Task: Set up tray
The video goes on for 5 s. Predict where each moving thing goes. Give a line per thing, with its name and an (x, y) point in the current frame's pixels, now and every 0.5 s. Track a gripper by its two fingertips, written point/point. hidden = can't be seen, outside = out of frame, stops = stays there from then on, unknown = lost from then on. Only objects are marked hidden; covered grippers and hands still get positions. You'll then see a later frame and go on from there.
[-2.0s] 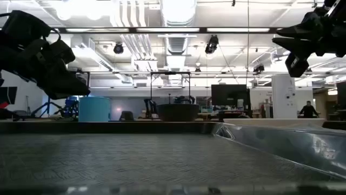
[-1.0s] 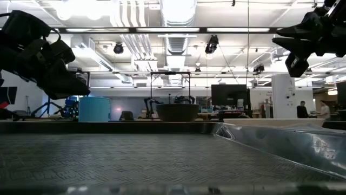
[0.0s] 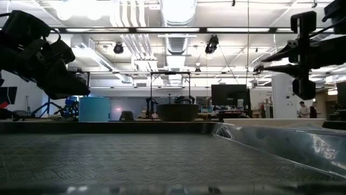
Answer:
white plate: (274, 124) (274, 124) (274, 124) (269, 122) (257, 117) (244, 101) (216, 80) (151, 83) (102, 101) (69, 126) (43, 146)
robot's right gripper: (261, 64)/(261, 69) (260, 85)/(264, 89) (254, 117)/(260, 116) (253, 132)/(258, 130) (253, 128)/(253, 128) (236, 92)/(236, 92) (217, 39)/(217, 39) (204, 81)/(204, 81) (129, 96)/(128, 96) (4, 114)/(4, 114) (58, 61)/(54, 71)

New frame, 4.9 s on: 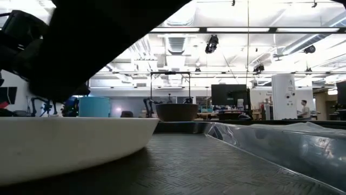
blue mug: (94, 111) (94, 111) (94, 111) (94, 111) (94, 111) (94, 111) (94, 111) (94, 111) (75, 97) (44, 75) (27, 59)
robot's left gripper: (83, 96)/(81, 94) (83, 96)/(81, 94) (84, 92)/(85, 88) (100, 37)/(100, 33) (90, 63)/(90, 63) (79, 69)/(84, 70) (80, 88)/(84, 88) (83, 99)/(86, 100) (78, 97)/(78, 97) (42, 71)/(42, 71) (25, 62)/(25, 62)
robot's right gripper: (46, 89)/(43, 92) (133, 36)/(125, 39) (178, 42)/(179, 42) (178, 43)/(183, 41) (178, 44)/(183, 42) (179, 38)/(185, 37) (182, 43)/(188, 42) (184, 47)/(190, 45) (184, 46)/(190, 44) (188, 35)/(194, 35) (197, 45)/(200, 44)

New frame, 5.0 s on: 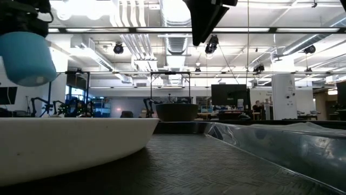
white plate: (43, 146) (43, 146) (43, 146) (43, 146) (46, 148) (50, 149) stops
blue mug: (27, 59) (32, 69) (28, 83) (8, 102) (5, 104) (2, 104) stops
robot's left gripper: (25, 62)/(25, 62) (60, 75)/(60, 75) (21, 75)/(21, 75) outside outside outside outside outside (15, 22)/(14, 14) (46, 5)/outside (67, 9)/(66, 2)
robot's right gripper: (197, 45)/(200, 44) (199, 44)/(202, 43) (200, 44)/(203, 44) (204, 51)/(207, 50) (209, 51)/(211, 49) (227, 47)/(230, 46) (215, 40)/(221, 42) (212, 42)/(221, 45) (193, 36)/(198, 38) (184, 41)/(189, 45) (179, 65)/(181, 66)

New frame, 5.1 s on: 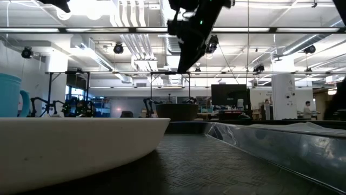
dark grey bowl: (177, 114) (177, 114) (177, 114) (177, 114) (169, 96) (139, 65) (100, 62) (54, 55) (43, 69) (35, 75) (35, 80)
robot's left gripper: (68, 12)/(68, 6) (84, 17)/(87, 12) (89, 24)/(92, 20) (89, 24)/(92, 20) (84, 21)/(86, 17) (77, 18)/(77, 14) (70, 21)/(70, 17) (68, 25)/(67, 21) stops
robot's right gripper: (178, 73)/(181, 73) (170, 91)/(171, 89) (172, 108)/(173, 107) (172, 108)/(173, 108) (165, 86)/(165, 86) (161, 39)/(161, 39) (132, 46)/(131, 46) (84, 28)/(84, 28) (70, 36)/(69, 36) (67, 37)/(57, 38) (115, 30)/(117, 31)

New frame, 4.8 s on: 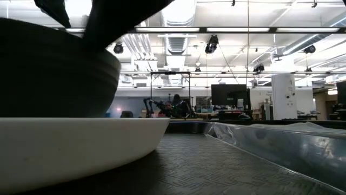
white plate: (51, 150) (51, 150) (51, 150) (51, 150) (51, 150) (51, 150) (51, 150) (51, 150) (51, 150) (46, 149) (39, 148)
dark grey bowl: (34, 78) (37, 84) (37, 84) (35, 83) (32, 82) (23, 80) (14, 78) (14, 78) (14, 78) (11, 79) (6, 80)
robot's right gripper: (93, 48)/(87, 44) (146, 37)/(158, 42) (149, 86)/(160, 87) (112, 104)/(120, 106) (101, 97)/(106, 100) (91, 92)/(97, 95) (103, 97)/(108, 100) (121, 90)/(129, 93) (190, 115)/(194, 114) (166, 137)/(171, 136) (214, 121)/(217, 119)

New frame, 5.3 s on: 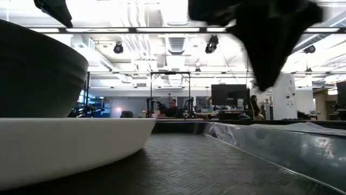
white plate: (39, 148) (39, 148) (39, 148) (39, 148) (39, 148) (39, 148) (39, 148) (34, 147) (23, 145) (14, 143) (14, 143)
dark grey bowl: (6, 80) (6, 80) (6, 80) (6, 80) (6, 80) (6, 80) (6, 80) (5, 81) (2, 84) (0, 87) (0, 87)
grey folded cloth napkin: (308, 132) (308, 132) (308, 132) (308, 132) (309, 132) (293, 114) (260, 106) (239, 140) (214, 152) (195, 161) (195, 162)
robot's right gripper: (264, 92)/(269, 91) (286, 84)/(317, 80) (266, 128)/(300, 121) (275, 152)/(311, 146) (316, 155)/(326, 152) (262, 111)/(262, 111) (199, 78)/(199, 78) (148, 152)/(149, 152) (140, 140)/(147, 141) (107, 128)/(143, 134) (262, 66)/(296, 65)

